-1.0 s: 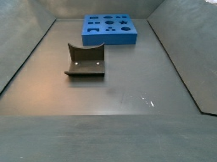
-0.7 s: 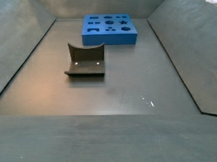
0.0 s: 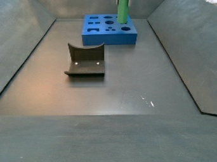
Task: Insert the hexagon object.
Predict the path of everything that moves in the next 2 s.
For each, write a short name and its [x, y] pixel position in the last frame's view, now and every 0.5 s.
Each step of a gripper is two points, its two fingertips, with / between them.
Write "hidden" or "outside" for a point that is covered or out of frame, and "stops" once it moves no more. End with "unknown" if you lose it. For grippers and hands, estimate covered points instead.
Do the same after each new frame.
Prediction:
green hexagonal peg: [123, 9] [125, 16] [127, 16] [128, 18] [127, 23]
robot gripper: [117, 4]/[129, 6] [119, 13]/[131, 15] [121, 13]/[133, 15] [122, 15]/[134, 17] [122, 21]/[133, 23]

